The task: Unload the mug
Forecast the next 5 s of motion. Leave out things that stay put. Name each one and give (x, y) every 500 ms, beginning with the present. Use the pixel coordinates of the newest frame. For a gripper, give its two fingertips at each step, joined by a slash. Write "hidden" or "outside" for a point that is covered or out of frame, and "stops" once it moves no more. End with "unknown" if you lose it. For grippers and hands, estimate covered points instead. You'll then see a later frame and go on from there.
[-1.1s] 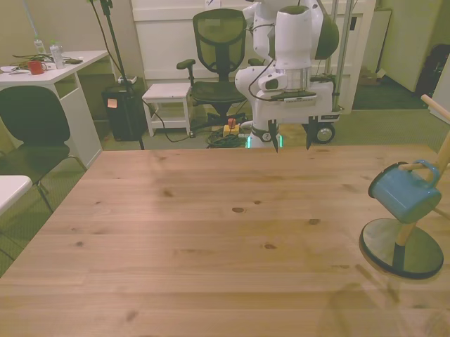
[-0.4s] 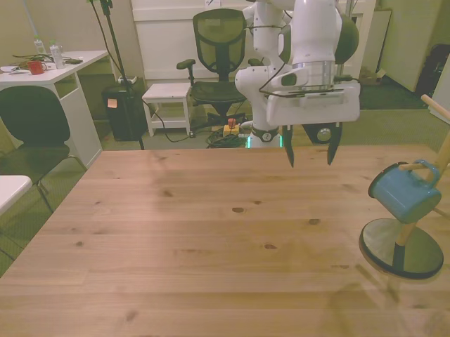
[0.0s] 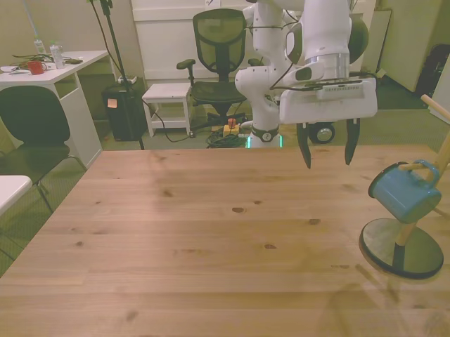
blue enamel mug: (405, 192) (405, 192) (405, 192) (405, 191) (405, 191) (406, 190) (411, 192) (412, 189) (410, 184) (404, 180) (385, 175)
gripper: (312, 165)/(348, 162) (330, 171)/(367, 164) (345, 184)/(385, 176) (354, 203)/(394, 194) (359, 206)/(399, 196) (371, 199)/(394, 192) (378, 193)/(385, 191) (381, 183)/(382, 182) (382, 173)/(383, 173) (379, 168)/(380, 168) (367, 164)/(368, 163)

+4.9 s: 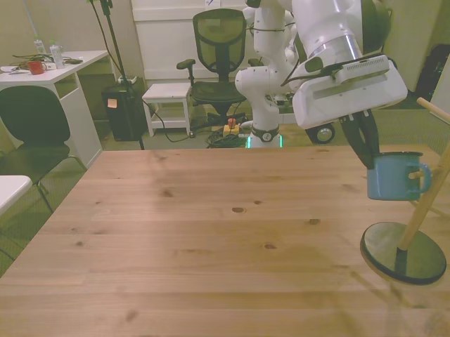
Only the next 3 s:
blue enamel mug: (397, 176) (340, 169) (249, 171) (215, 196) (202, 208) stops
gripper: (372, 163)/(373, 163) (328, 157)/(329, 157) (232, 157)/(232, 157) (200, 184)/(200, 184) (187, 197)/(188, 197) (188, 198)/(188, 198) (184, 195)/(189, 195)

